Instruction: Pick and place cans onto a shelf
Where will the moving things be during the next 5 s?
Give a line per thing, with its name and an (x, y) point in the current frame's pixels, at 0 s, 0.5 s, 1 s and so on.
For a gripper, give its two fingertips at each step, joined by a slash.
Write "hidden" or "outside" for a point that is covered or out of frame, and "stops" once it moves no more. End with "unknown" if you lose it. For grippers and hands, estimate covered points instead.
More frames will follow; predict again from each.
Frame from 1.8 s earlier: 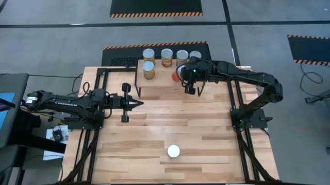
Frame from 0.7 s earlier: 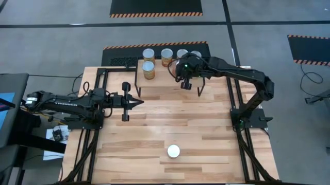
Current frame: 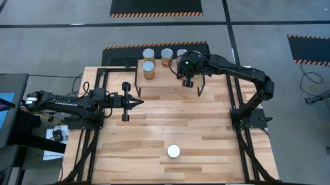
orange-labelled can: (173, 152) (173, 152) (173, 152) (173, 152) (173, 152) (173, 152) (173, 152) (173, 150) (171, 140) (169, 116) (168, 86)
robot's left gripper: (144, 102)/(144, 102) (144, 102)/(144, 102) (144, 102)/(144, 102) (144, 103)/(144, 103) (151, 116)/(151, 116) (165, 134)/(165, 134) (171, 155)/(169, 157) (171, 152)/(170, 155) (171, 150)/(171, 150) (167, 117)/(167, 117) (168, 77)/(168, 77)
robot's right gripper: (182, 71)/(182, 69) (182, 70)/(183, 68) (184, 75)/(184, 74) (181, 80)/(181, 80) (180, 107)/(180, 107) (186, 104)/(186, 104) (186, 106)/(186, 106) (186, 111)/(186, 111) (186, 111)/(186, 111) (186, 112)/(186, 112) (185, 108)/(185, 108)

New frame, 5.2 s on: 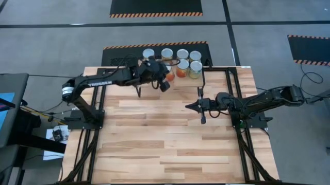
robot's left gripper: (169, 72)/(169, 72) (167, 68)/(167, 68) (169, 68)/(169, 68) (169, 67)/(170, 68) (172, 65)/(173, 66) (166, 65)/(166, 65) (168, 66)/(168, 66) (170, 69)/(170, 69) (159, 99)/(159, 99) (142, 106)/(142, 106) (135, 107)/(135, 107)
robot's right gripper: (185, 107)/(185, 107) (185, 107)/(185, 107) (185, 107)/(185, 107) (185, 107)/(185, 107) (185, 107)/(185, 107) (185, 109)/(185, 108) (185, 109)/(185, 108) (185, 109)/(185, 108) (186, 110)/(186, 110) (191, 108)/(191, 108) (202, 103)/(202, 103)

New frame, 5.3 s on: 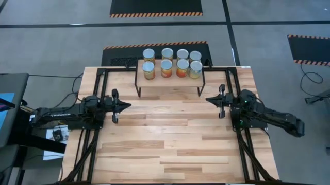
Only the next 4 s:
robot's right gripper: (206, 99)/(206, 99) (209, 91)/(209, 91) (207, 96)/(207, 96) stops

